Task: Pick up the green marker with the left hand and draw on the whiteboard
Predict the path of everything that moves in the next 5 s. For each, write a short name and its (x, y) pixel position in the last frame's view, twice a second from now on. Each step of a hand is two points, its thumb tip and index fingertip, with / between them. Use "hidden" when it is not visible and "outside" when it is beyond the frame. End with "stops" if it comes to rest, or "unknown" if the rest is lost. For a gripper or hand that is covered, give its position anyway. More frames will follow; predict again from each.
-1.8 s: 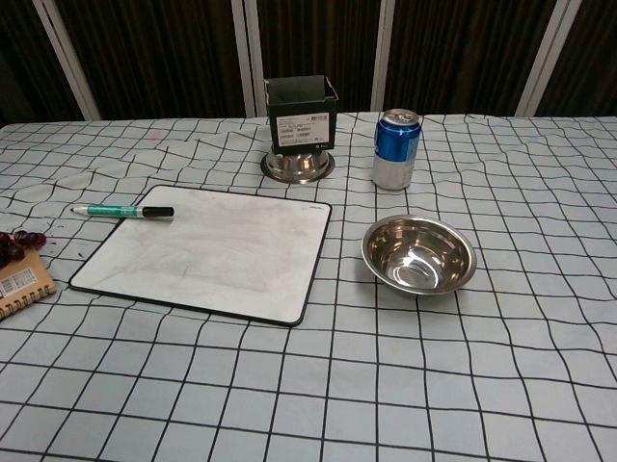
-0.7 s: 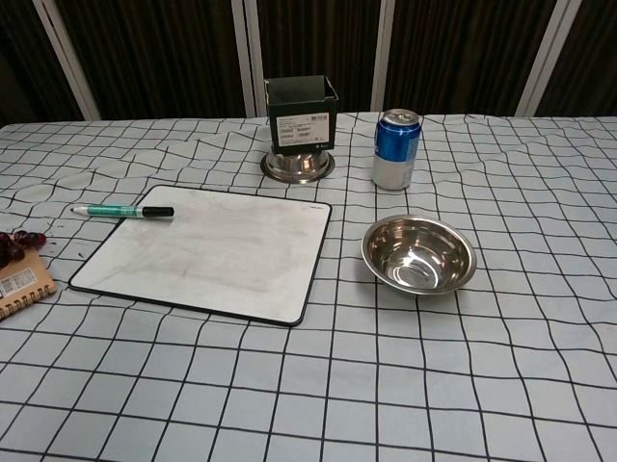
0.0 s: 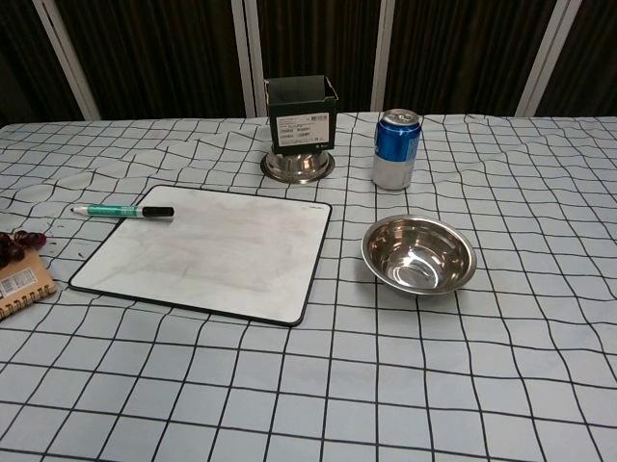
green marker with black cap: (122, 211) (122, 211) (122, 211) (122, 211) (130, 211) (149, 186) (214, 161) (265, 169) (284, 187) (279, 194) (250, 190)
robot hand with orange thumb: outside (43, 192)/(57, 166) (82, 208)/(93, 185) (115, 220)/(123, 200) (125, 220)/(131, 203) (144, 197)/(148, 180) (214, 176)/(214, 157) (266, 186)/(264, 166) (284, 204)/(282, 183) (279, 210)/(277, 190) (250, 203)/(250, 185)

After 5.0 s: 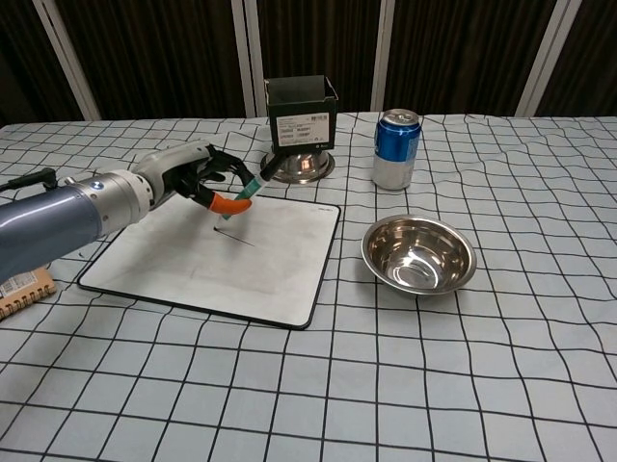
green marker with black cap: (250, 190) (198, 127) (234, 144) (269, 164) (280, 178) (247, 188) (215, 155) (229, 136) (265, 164) (275, 182) (276, 168)
robot hand with orange thumb: (250, 203)/(250, 185) (200, 141)/(196, 121) (236, 160)/(233, 140) (271, 180)/(267, 160) (281, 193)/(277, 175) (247, 202)/(244, 184) (217, 171)/(212, 151) (232, 154)/(226, 132) (266, 180)/(262, 160) (276, 197)/(271, 178) (277, 183)/(272, 165)

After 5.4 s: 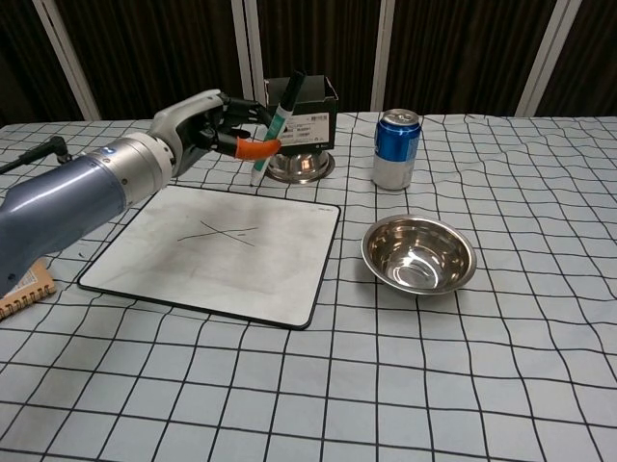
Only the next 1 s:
green marker with black cap: (276, 128) (186, 160) (66, 201)
robot hand with orange thumb: (279, 144)/(273, 124) (182, 172)/(186, 154) (65, 213)/(63, 193)

